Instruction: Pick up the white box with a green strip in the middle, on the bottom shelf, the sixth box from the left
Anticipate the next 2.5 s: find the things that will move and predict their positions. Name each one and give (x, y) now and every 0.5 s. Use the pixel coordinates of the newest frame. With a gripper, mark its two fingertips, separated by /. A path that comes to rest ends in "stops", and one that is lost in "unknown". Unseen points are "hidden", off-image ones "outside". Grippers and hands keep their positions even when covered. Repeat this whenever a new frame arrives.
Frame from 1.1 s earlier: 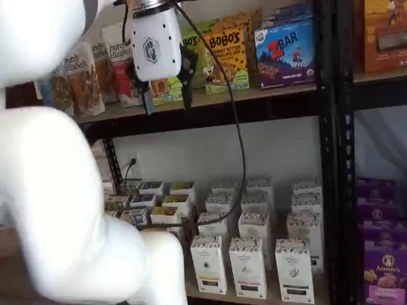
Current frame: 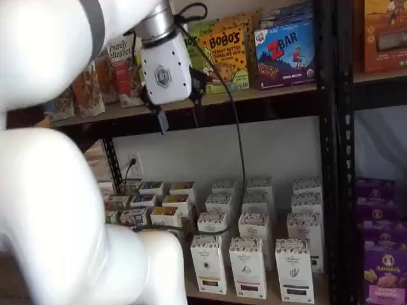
gripper: (166, 128)/(199, 122) (183, 162)/(214, 156) (199, 208)/(229, 204) (214, 236)/(243, 234) (225, 255)/(253, 254) (232, 258)/(258, 256)

